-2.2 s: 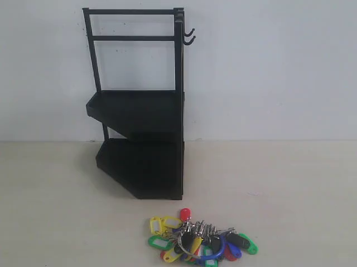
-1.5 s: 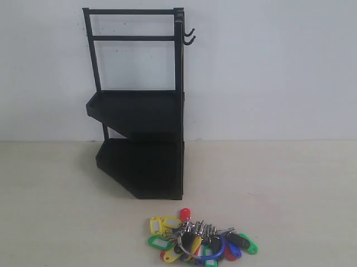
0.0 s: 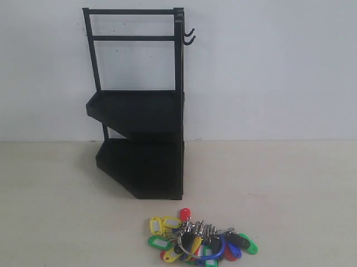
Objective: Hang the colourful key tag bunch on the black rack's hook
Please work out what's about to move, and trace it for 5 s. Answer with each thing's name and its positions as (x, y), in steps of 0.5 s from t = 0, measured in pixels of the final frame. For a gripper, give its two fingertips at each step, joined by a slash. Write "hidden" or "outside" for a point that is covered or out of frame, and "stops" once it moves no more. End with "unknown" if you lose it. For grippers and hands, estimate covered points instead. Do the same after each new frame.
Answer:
robot's right gripper: outside outside outside (277, 208)/(277, 208) (208, 229)/(208, 227) outside/(206, 244) outside/(202, 246) outside/(203, 247) outside/(210, 244) outside/(210, 244) outside/(211, 249)

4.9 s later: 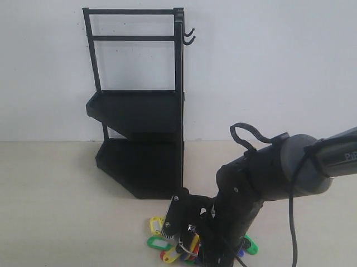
colourful key tag bunch: (200, 240) (201, 227) (211, 196) (249, 114) (301, 108) (288, 118) (250, 131) (239, 119) (219, 105) (225, 85) (214, 81)
robot's right gripper: outside/(211, 249) (208, 251)/(209, 248) (199, 169)/(201, 167) (253, 62)/(256, 60) (320, 66)/(323, 64) (254, 85)/(258, 83) (268, 87)/(271, 85) (243, 87)/(246, 86) (216, 72)/(218, 70) (233, 51)/(236, 50) (216, 48)/(218, 47)

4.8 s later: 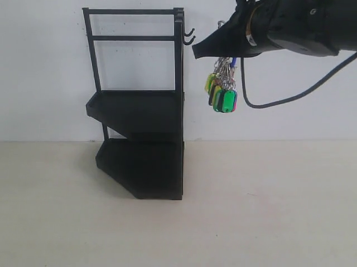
colourful key tag bunch: (223, 77) (205, 85) (197, 89) (189, 92) stops
robot's right gripper: (227, 41)/(229, 40) (209, 50)/(212, 50) (196, 54)/(199, 53) (190, 59)/(209, 53) (255, 62)/(255, 62) (320, 101)/(321, 101) (330, 93)/(330, 93) outside outside stops

